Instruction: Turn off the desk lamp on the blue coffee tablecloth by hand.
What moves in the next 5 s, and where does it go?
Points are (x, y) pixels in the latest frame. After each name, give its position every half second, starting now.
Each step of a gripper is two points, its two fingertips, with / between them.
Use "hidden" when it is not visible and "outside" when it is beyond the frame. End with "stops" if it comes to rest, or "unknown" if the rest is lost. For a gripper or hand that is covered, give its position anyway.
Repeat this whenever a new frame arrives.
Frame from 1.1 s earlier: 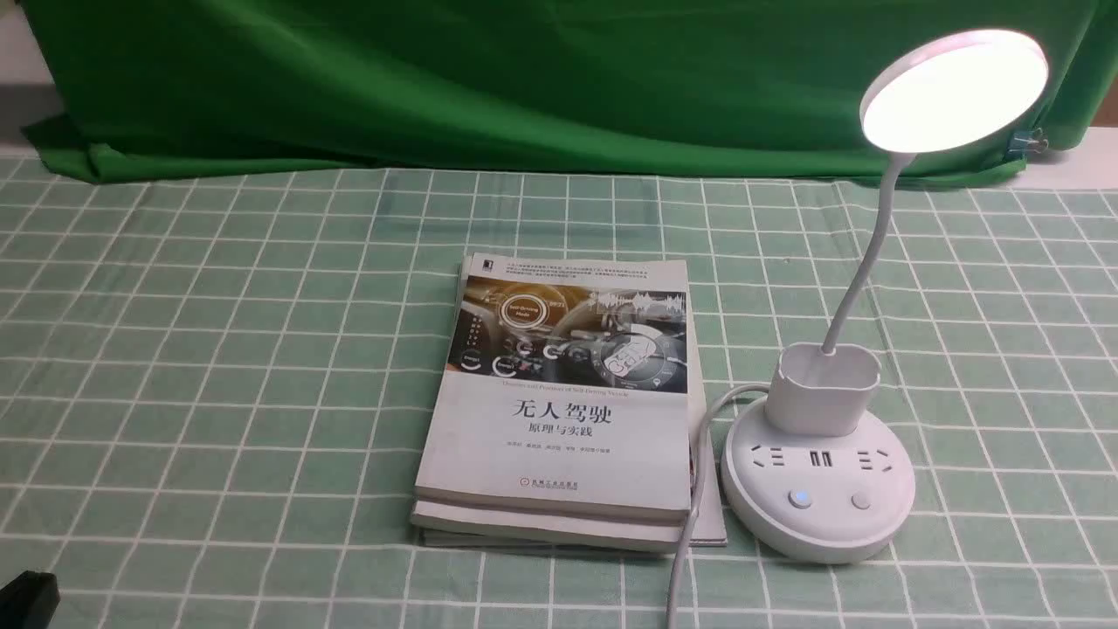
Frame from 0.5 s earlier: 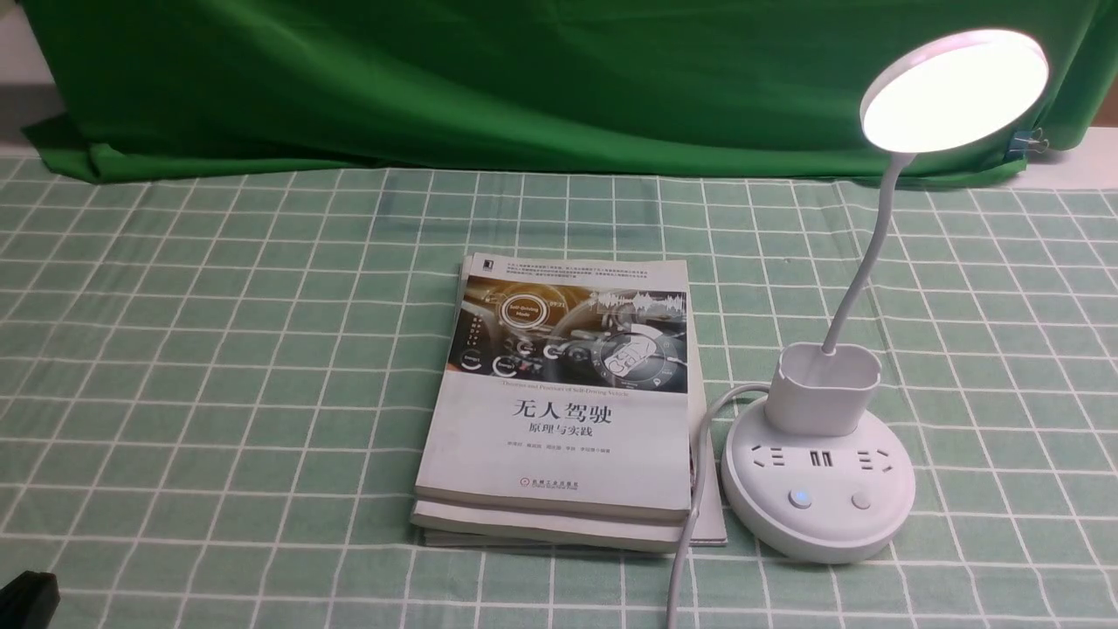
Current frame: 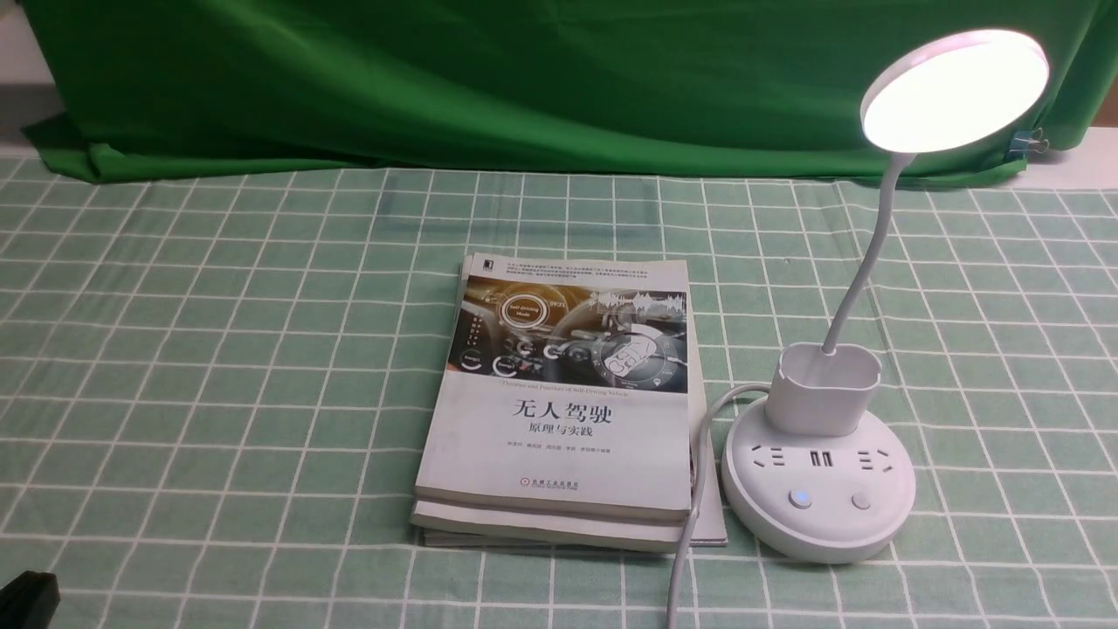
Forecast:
robot's right gripper: outside outside (948, 509)/(954, 508) (847, 482)/(852, 481) (860, 484)/(865, 483) (847, 489)/(852, 488) (851, 483)/(856, 482) (853, 460)/(858, 458) (955, 496)/(962, 495) (1009, 515)/(1021, 514) outside

